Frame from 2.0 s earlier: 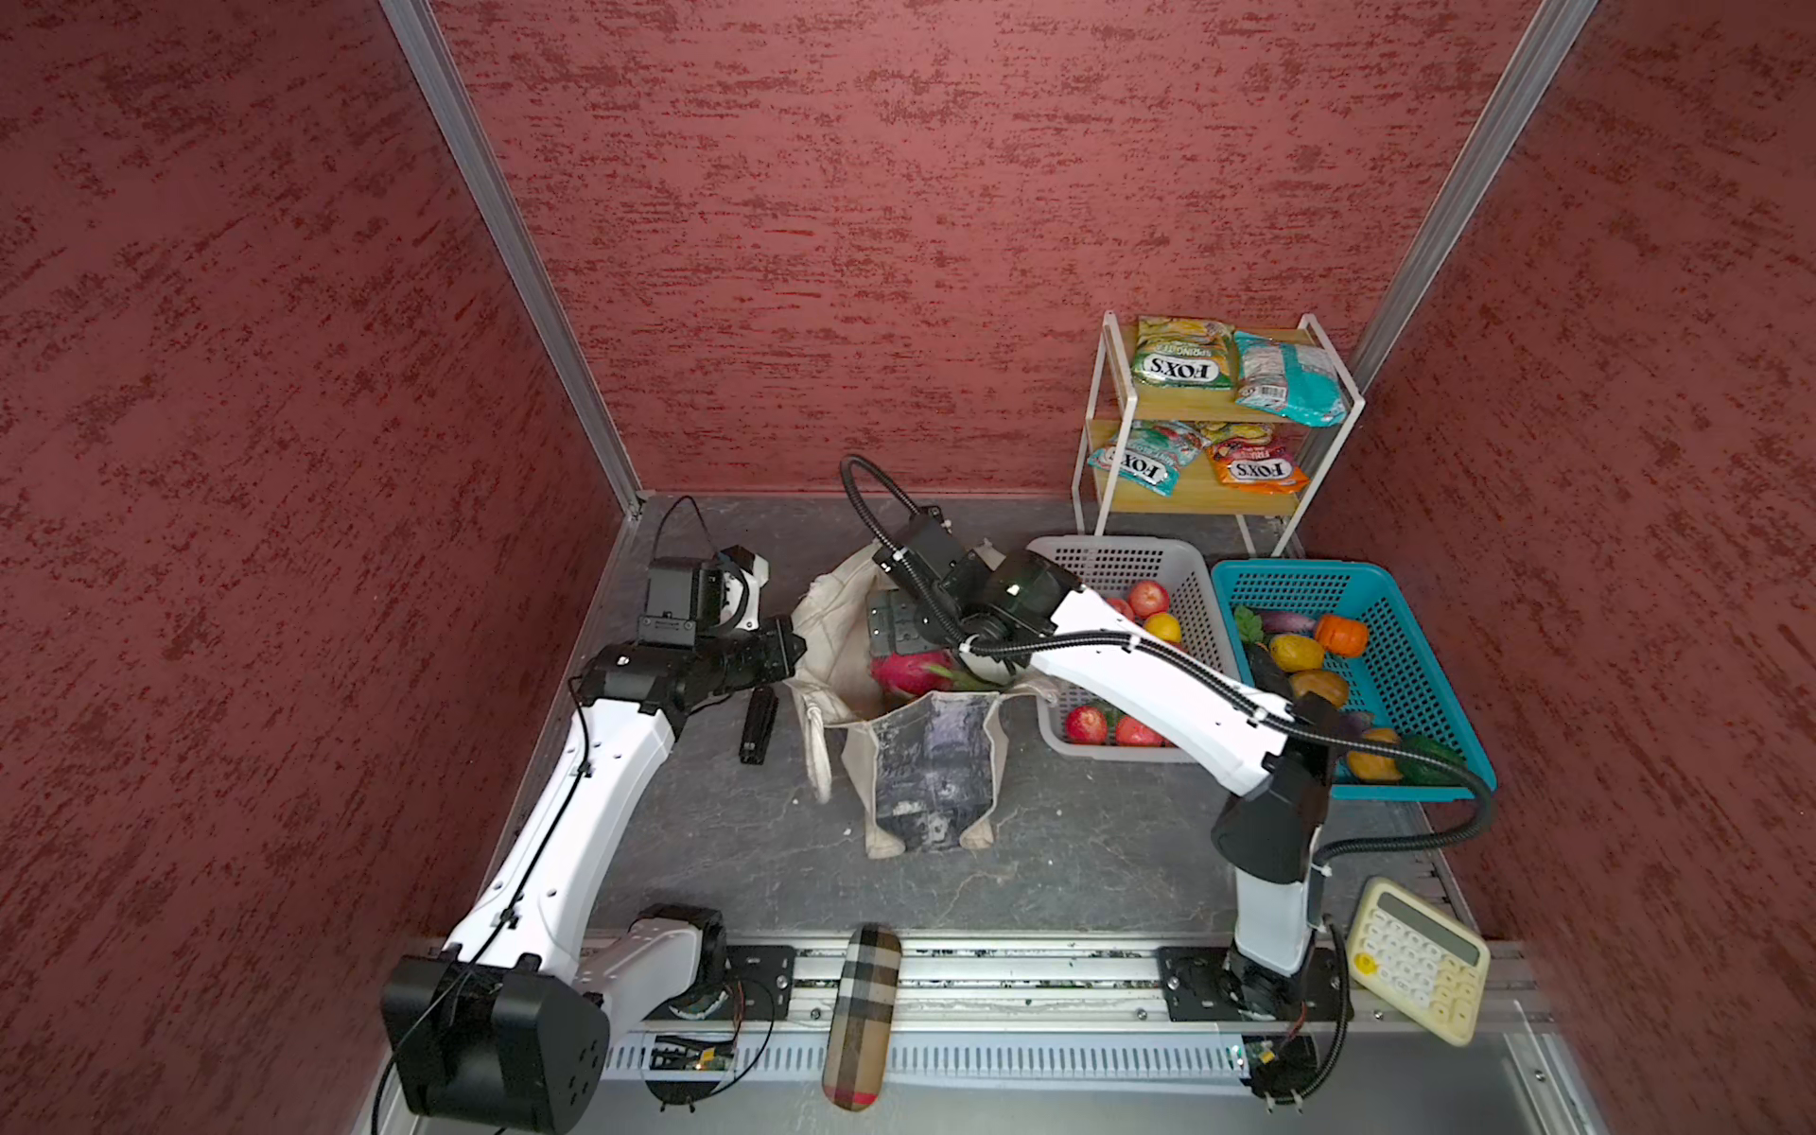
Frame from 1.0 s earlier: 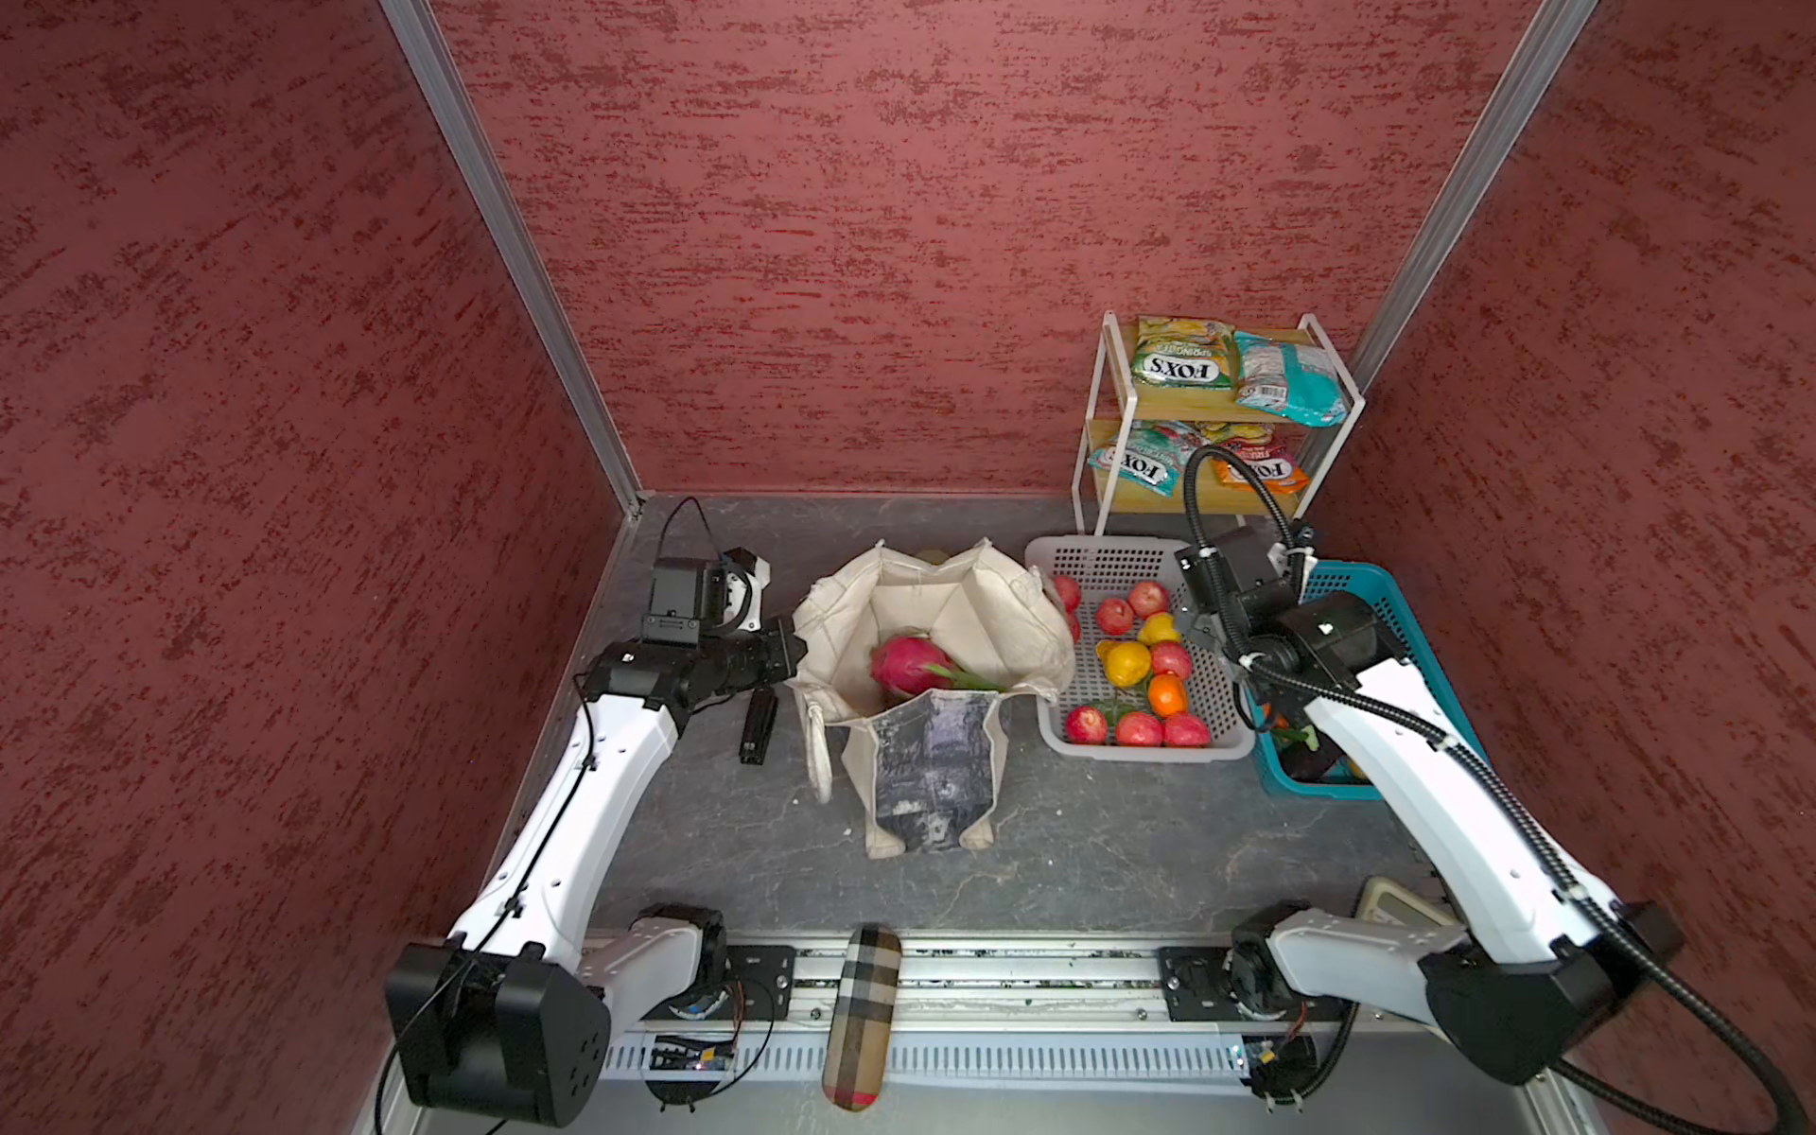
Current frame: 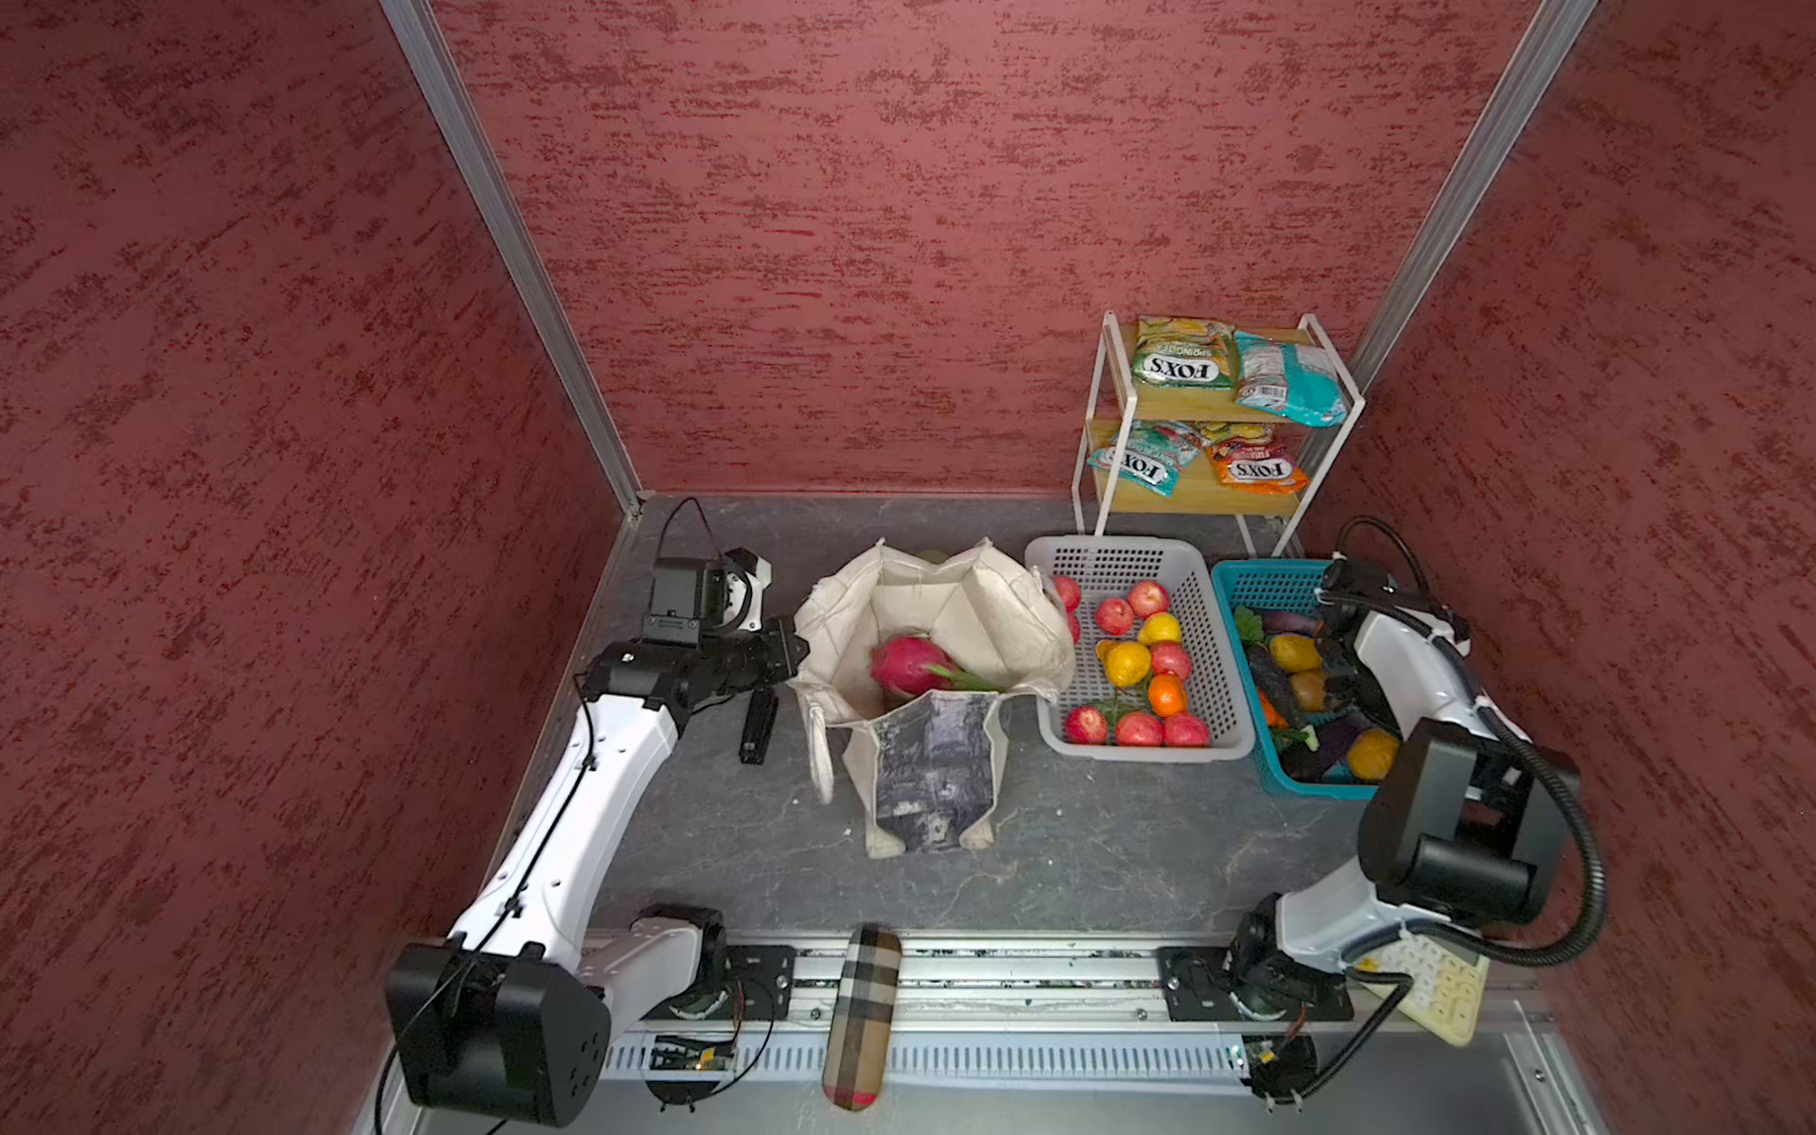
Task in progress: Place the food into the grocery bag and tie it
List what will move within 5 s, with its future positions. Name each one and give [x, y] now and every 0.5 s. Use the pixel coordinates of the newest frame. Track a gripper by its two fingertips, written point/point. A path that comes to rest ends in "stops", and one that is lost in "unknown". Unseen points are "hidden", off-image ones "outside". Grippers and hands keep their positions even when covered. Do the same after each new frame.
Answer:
dark green vegetable: hidden hidden hidden hidden hidden hidden [1087, 556] [1048, 574] [983, 603] [918, 633] [892, 688]
robot's right gripper: [1377, 705]/[1443, 745] [1383, 727]/[1446, 767] [1399, 732]/[1461, 771] [1408, 742]/[1465, 779] [1417, 747]/[1458, 774] [1370, 666]/[1406, 702] [1162, 562]/[1198, 586] [962, 575]/[999, 580] [912, 616]/[949, 616] [893, 632]/[931, 631] [881, 651]/[946, 647]

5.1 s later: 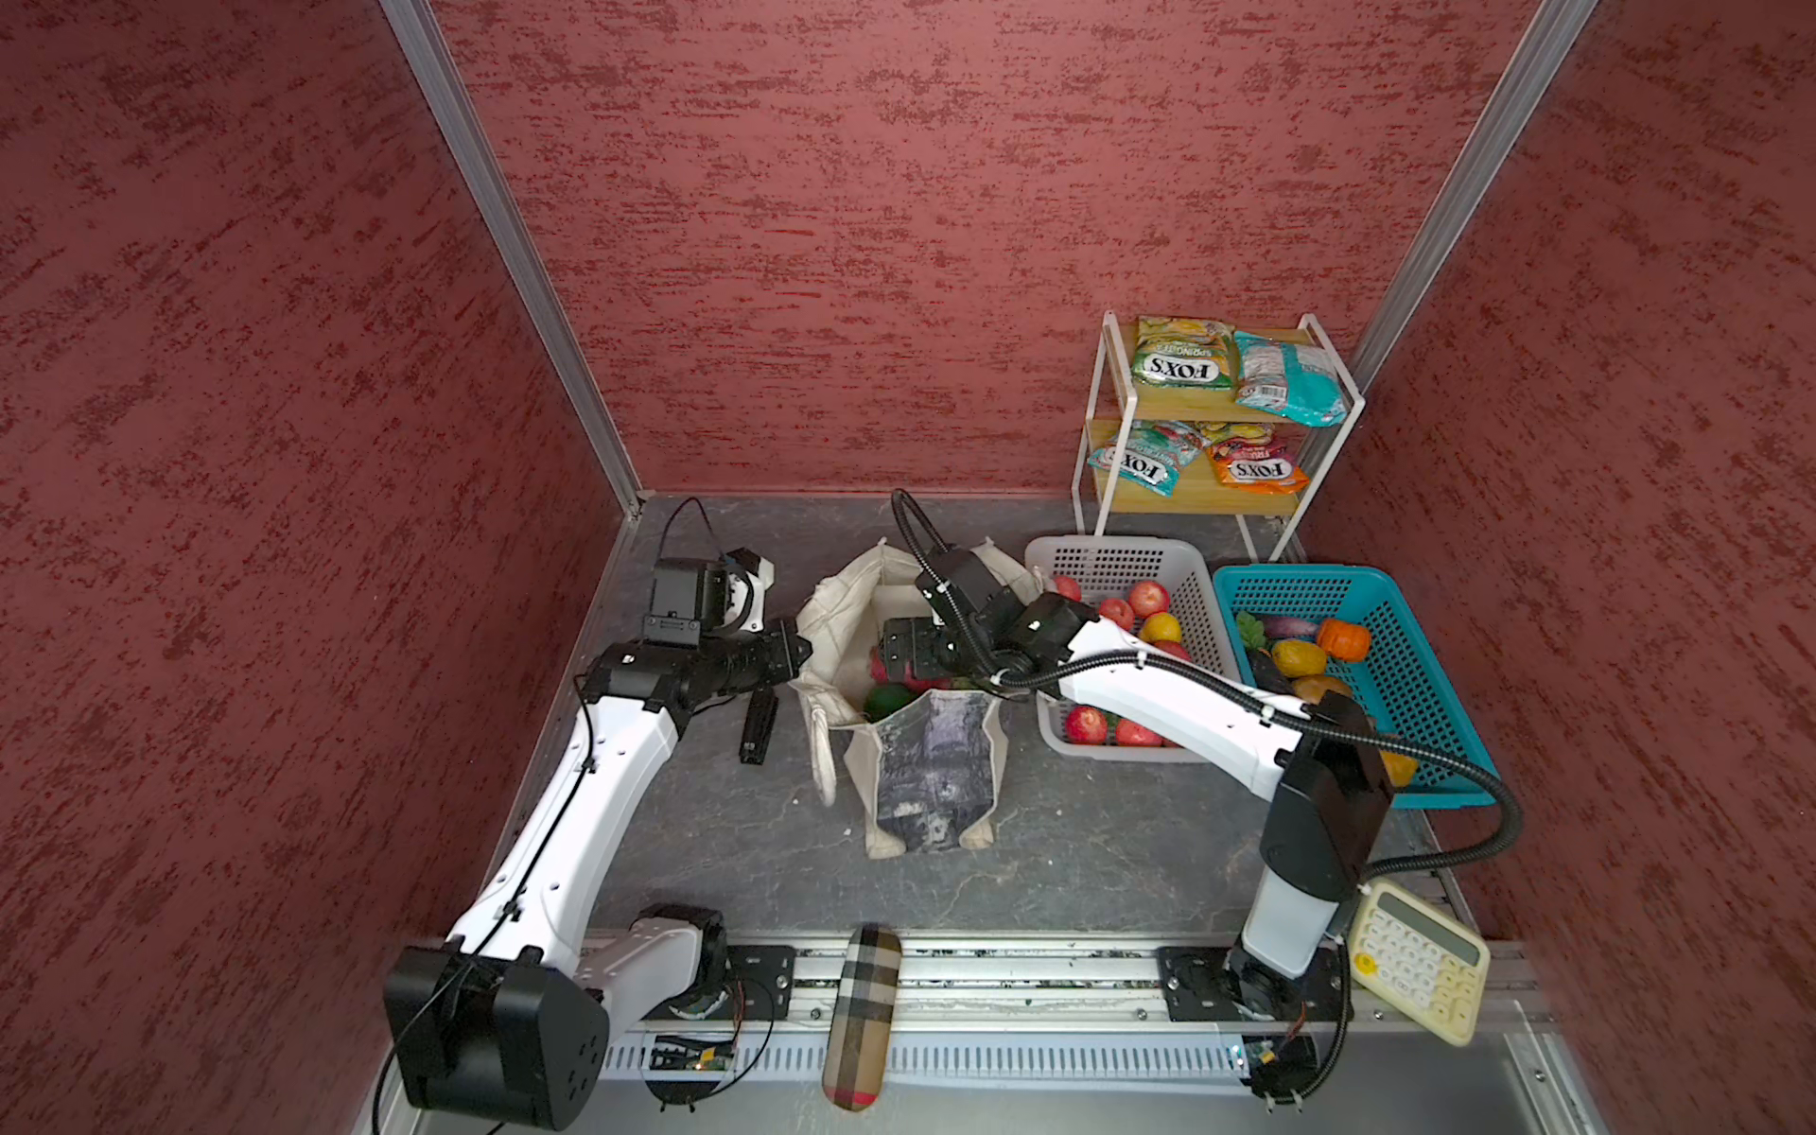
robot's right gripper: [882, 651]/[949, 647] [924, 601]/[999, 593] [1121, 581]/[1209, 593] [1290, 615]/[1374, 659] [1300, 647]/[1380, 680] [1307, 640]/[1361, 695] [1318, 651]/[1351, 711] [1316, 670]/[1347, 722] [1304, 684]/[1333, 733] [1333, 657]/[1348, 690] [1316, 555]/[1336, 592]

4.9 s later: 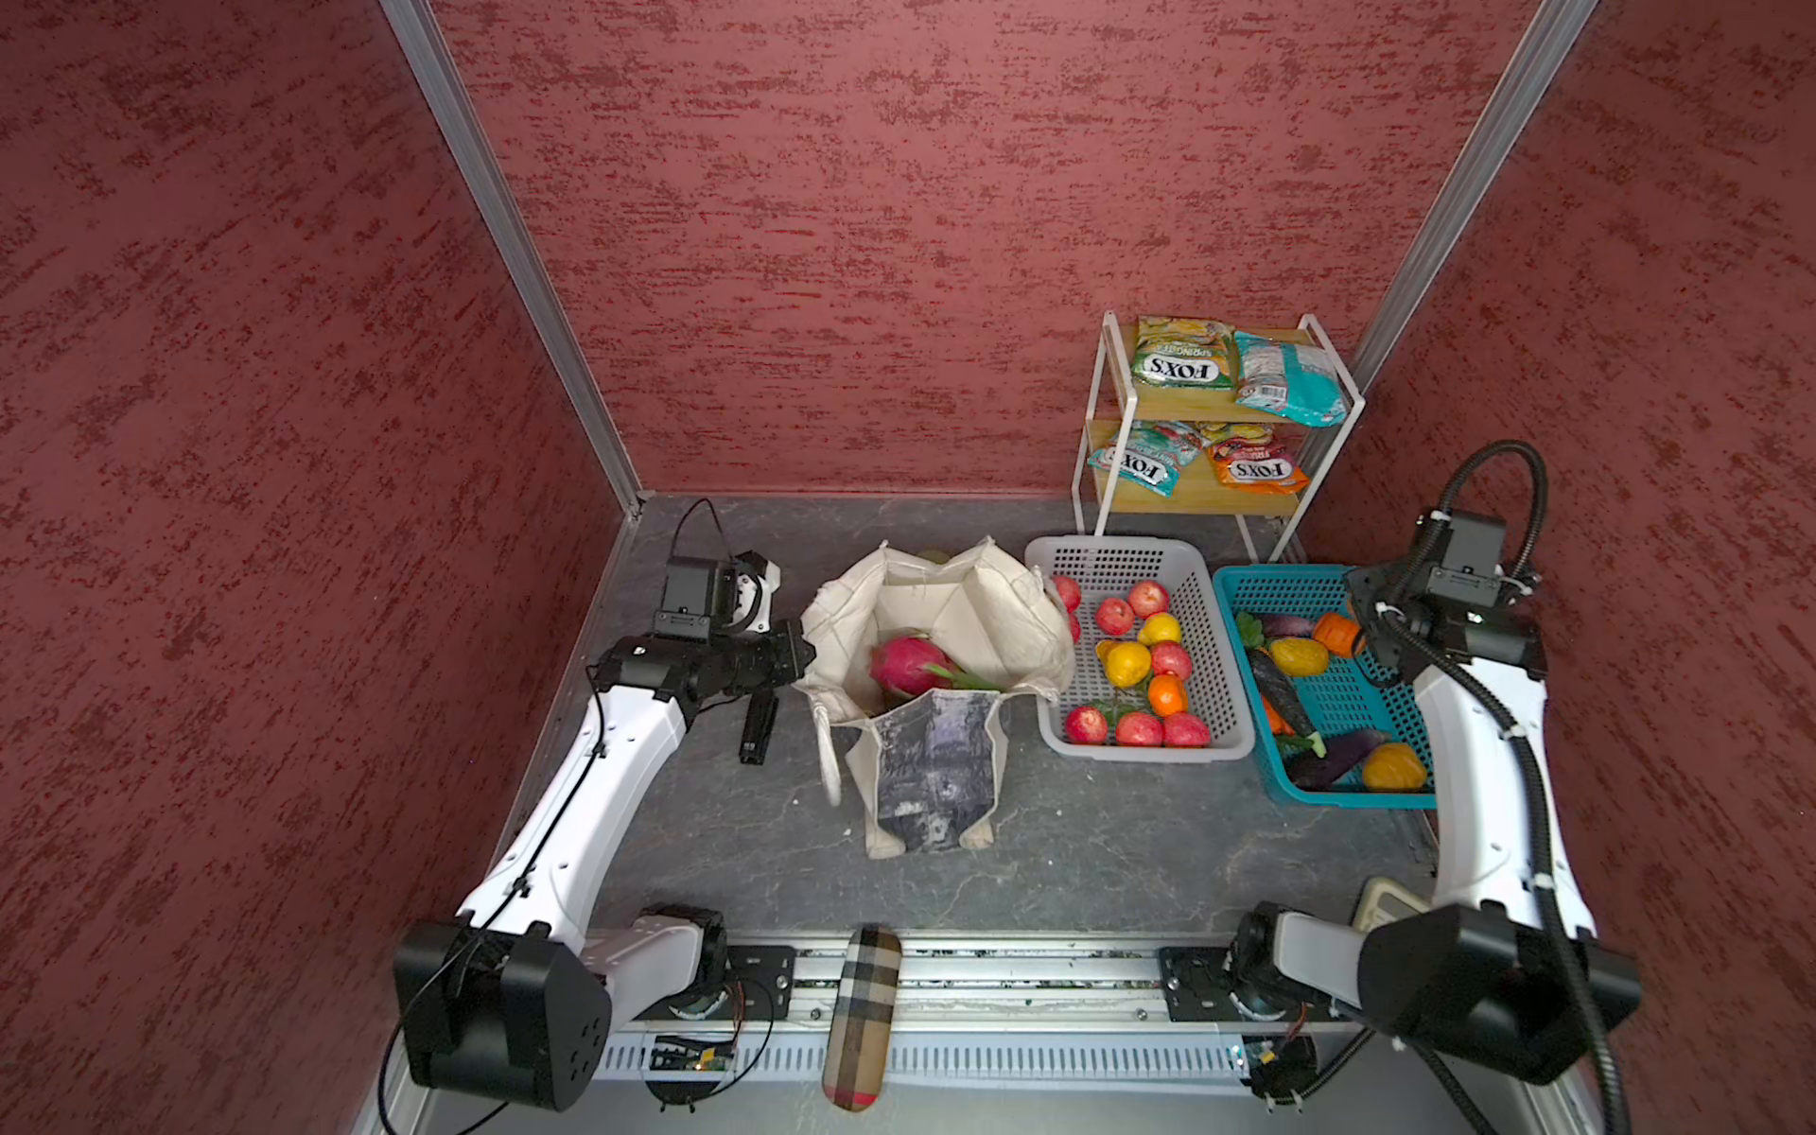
robot's right gripper: [1362, 578]/[1379, 618] [1064, 525]/[1098, 546] [913, 603]/[952, 605] [898, 641]/[936, 639] [882, 648]/[953, 641] [974, 562]/[1059, 539] [1274, 561]/[1384, 585] [1270, 621]/[1362, 649] [1278, 665]/[1361, 662] [1280, 644]/[1345, 634] [1309, 691]/[1365, 681]

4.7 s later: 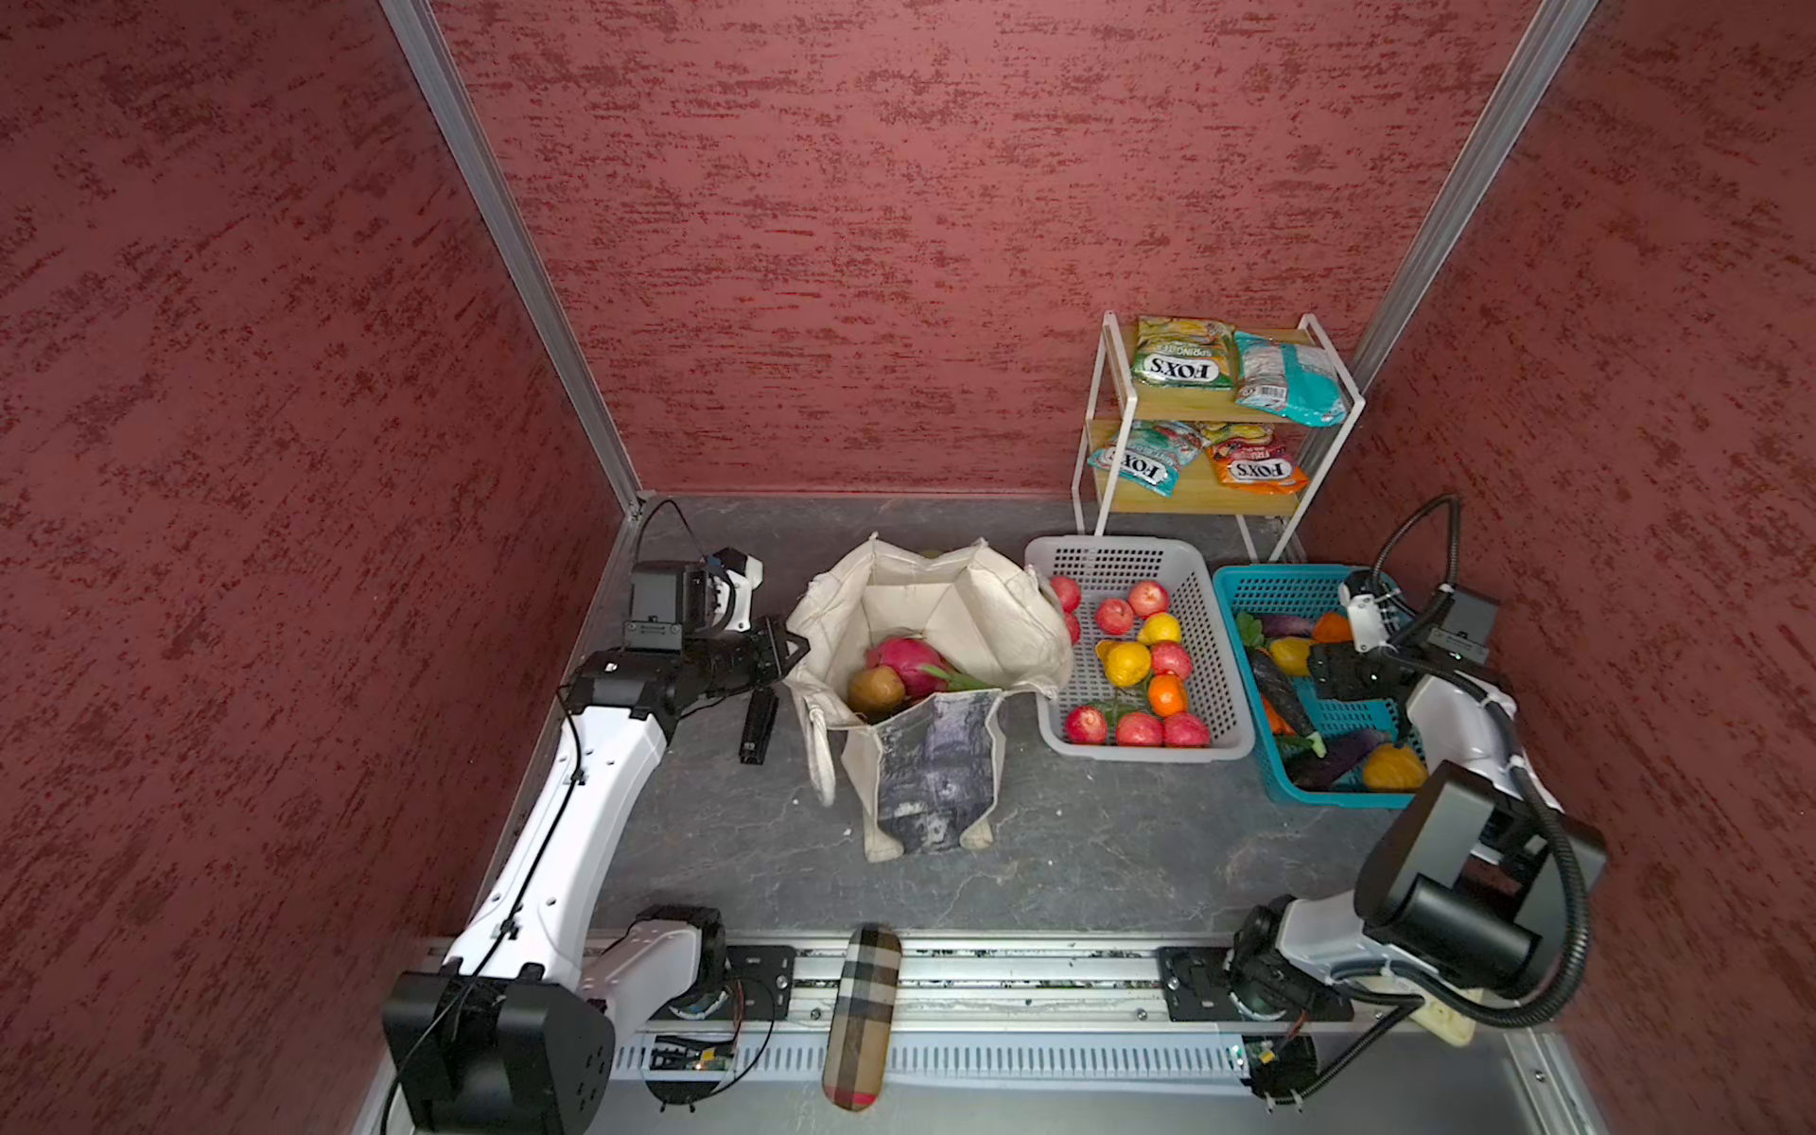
slender black eggplant: [1283, 701] [1283, 701] [1283, 701] [1283, 701] [1281, 697] [1295, 667] [1317, 607] [1272, 587] [1156, 624] [1018, 618] [946, 616]
robot's right gripper: [1307, 661]/[1370, 653] [1299, 698]/[1349, 685] [1275, 715]/[1317, 701] [1260, 718]/[1298, 702] [1256, 711]/[1282, 701] [1269, 688]/[1287, 684] [1299, 599]/[1320, 601] [1231, 604]/[1252, 601] [1154, 645]/[1170, 637] [989, 646]/[1001, 628] [951, 625]/[959, 604]

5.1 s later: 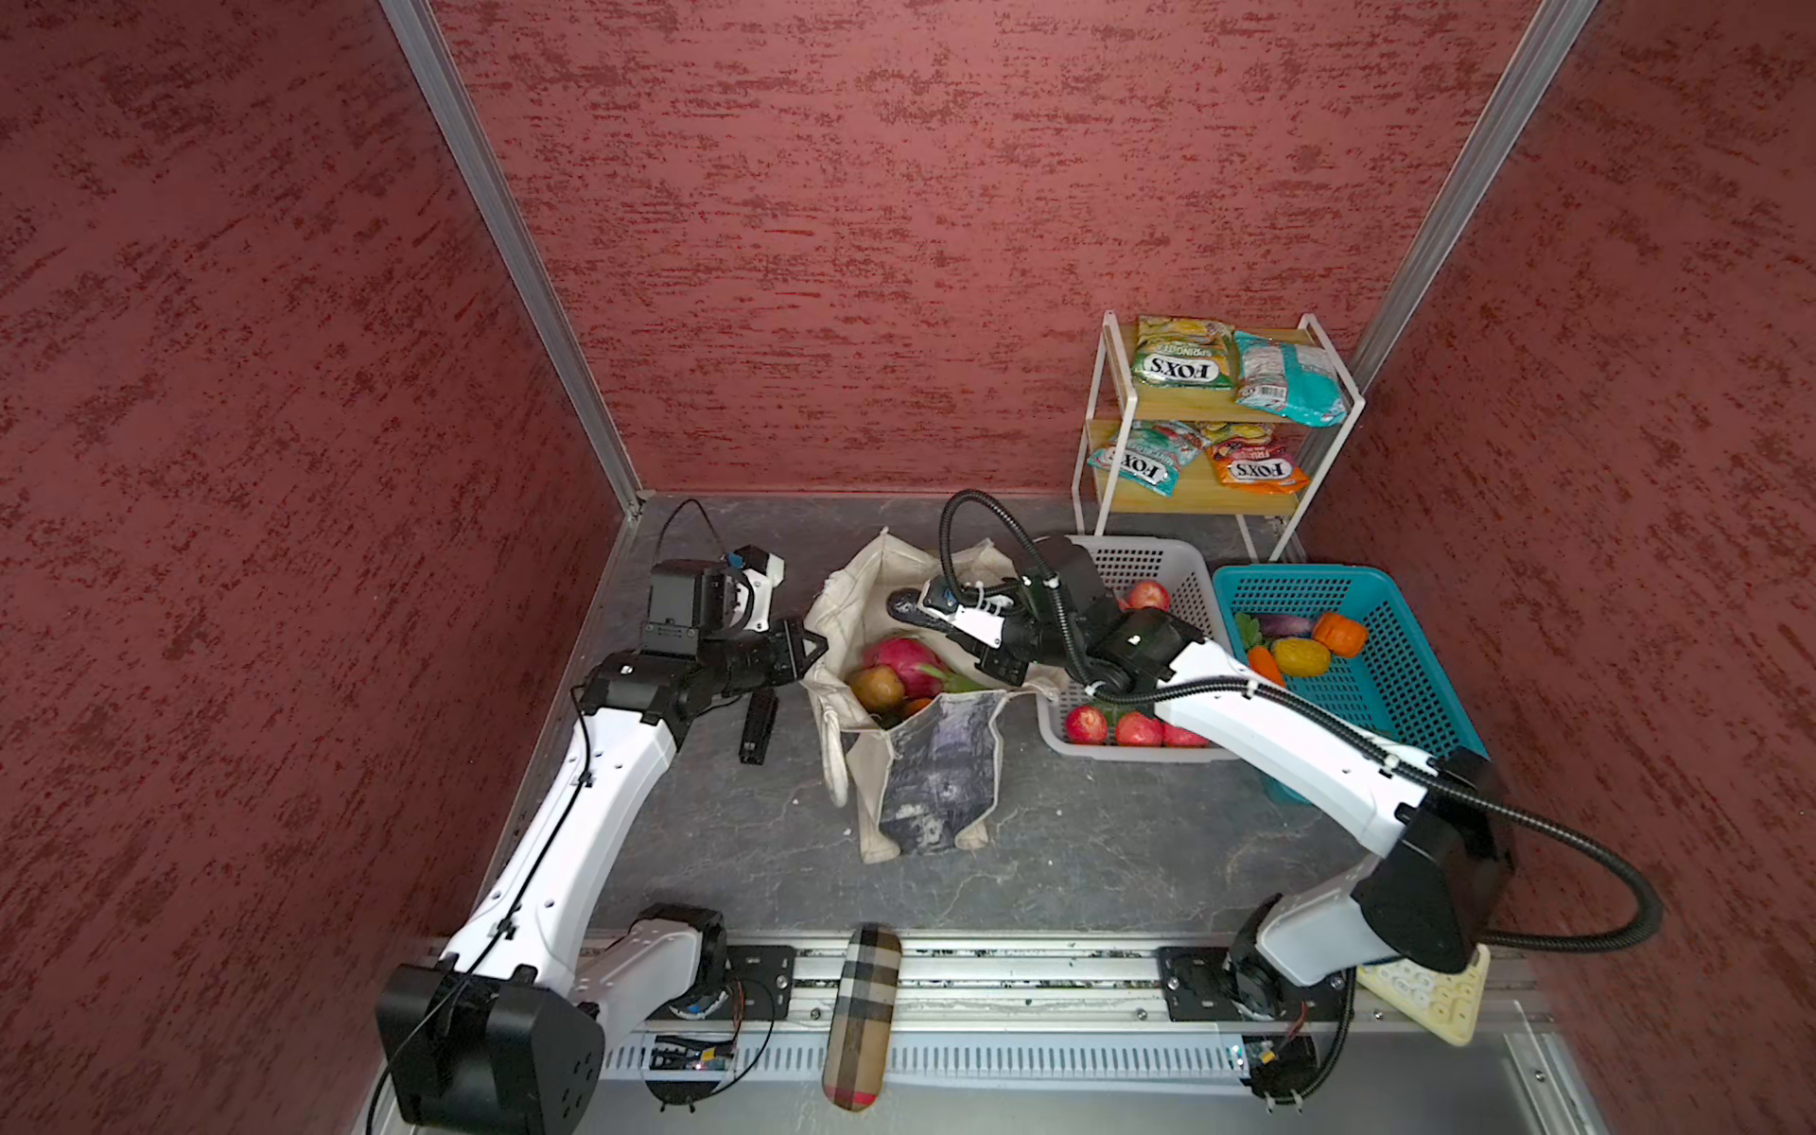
large purple eggplant: hidden hidden hidden hidden [1334, 758] [1334, 758] [1334, 758] [1334, 763] [1336, 763] [1344, 747] [1356, 720]
robot's right gripper: [948, 638]/[955, 617] [944, 669]/[948, 641] [942, 675]/[944, 634] [927, 622]/[960, 553] [1082, 489]/[1173, 500] [1278, 639]/[1333, 706] [1313, 703]/[1350, 773] [1348, 727]/[1376, 789] [1335, 723]/[1364, 785] [1326, 733]/[1352, 789] [1327, 736]/[1341, 767]

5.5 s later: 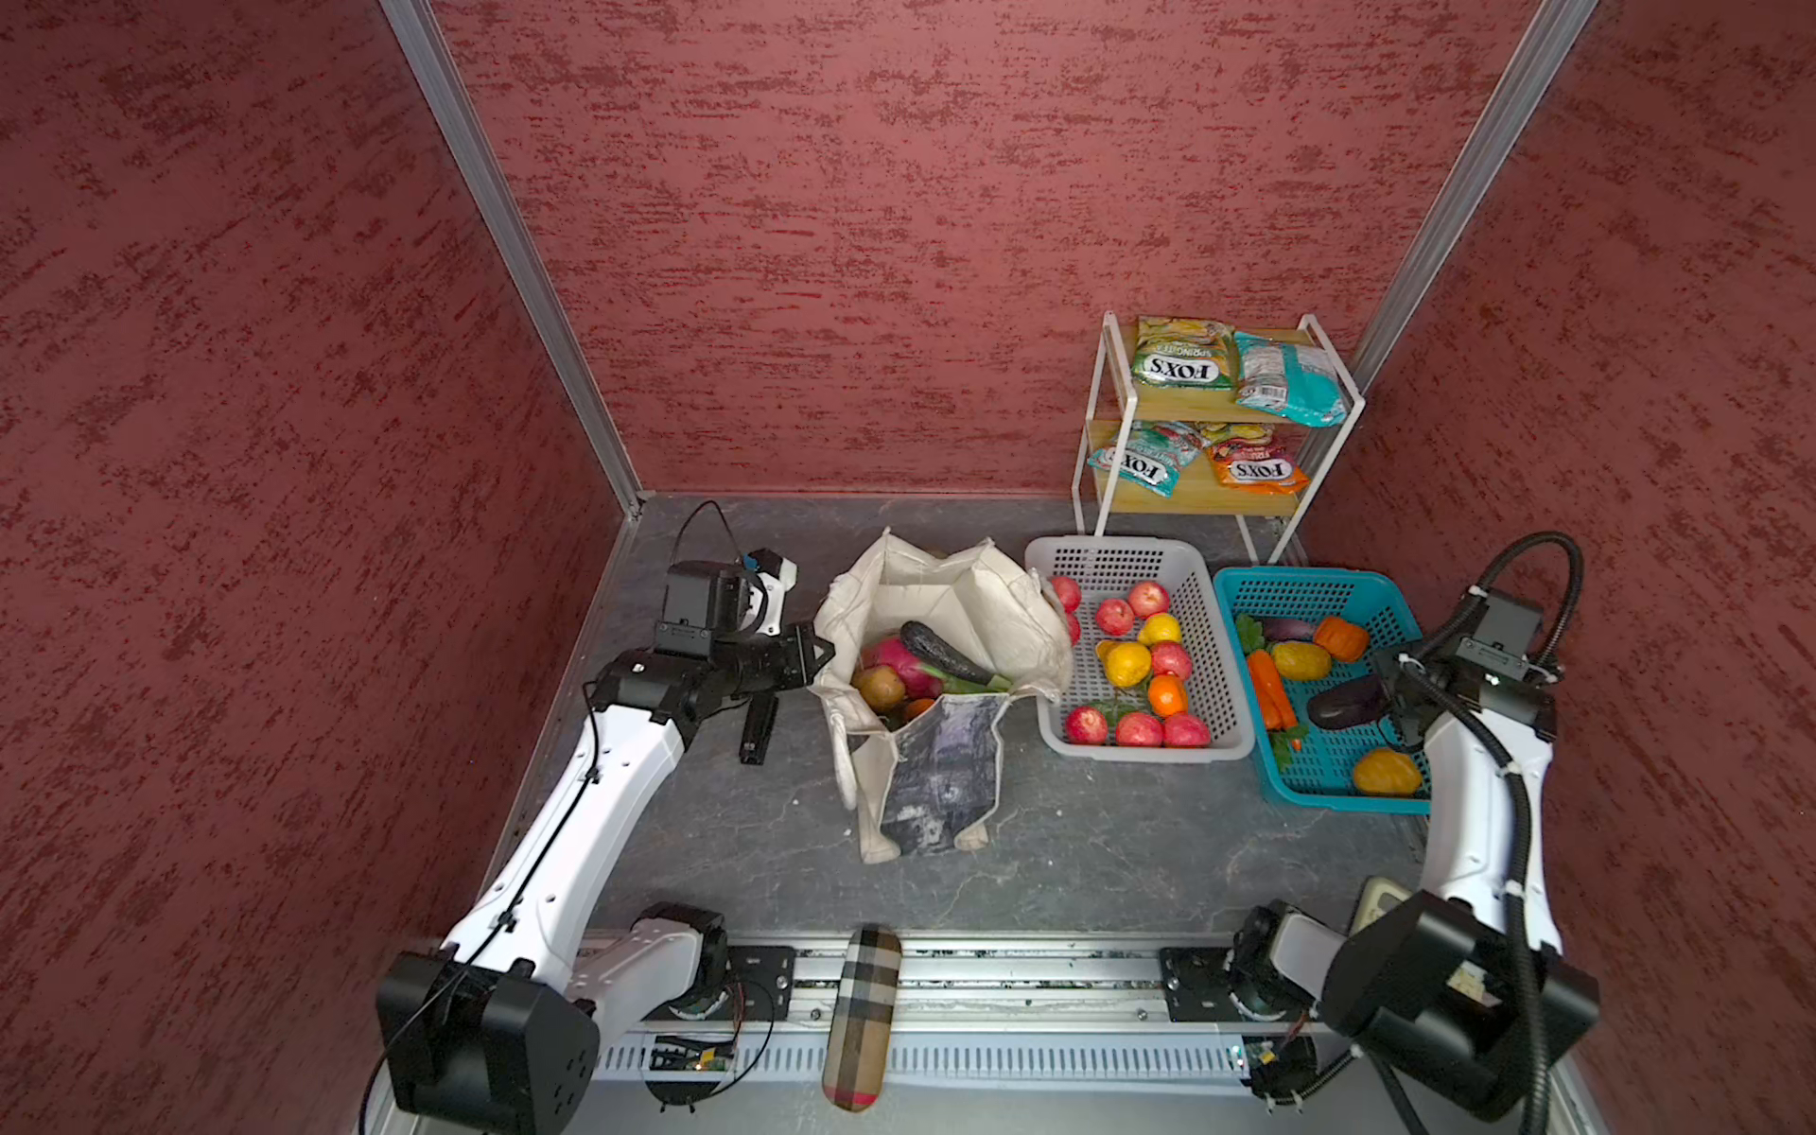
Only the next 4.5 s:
large purple eggplant: [1368, 692] [1346, 644] [1248, 580] [1044, 558] [959, 570] [933, 591] [915, 614] [914, 633] [919, 652] [922, 667]
robot's right gripper: [1395, 668]/[1408, 701] [1391, 624]/[1402, 657] [1246, 558]/[1263, 582] [1023, 531]/[1047, 541] [940, 560]/[967, 564] [914, 577]/[941, 580] [897, 606]/[925, 605] [890, 613]/[960, 607] [995, 558]/[1074, 554] [1157, 517]/[1223, 548]

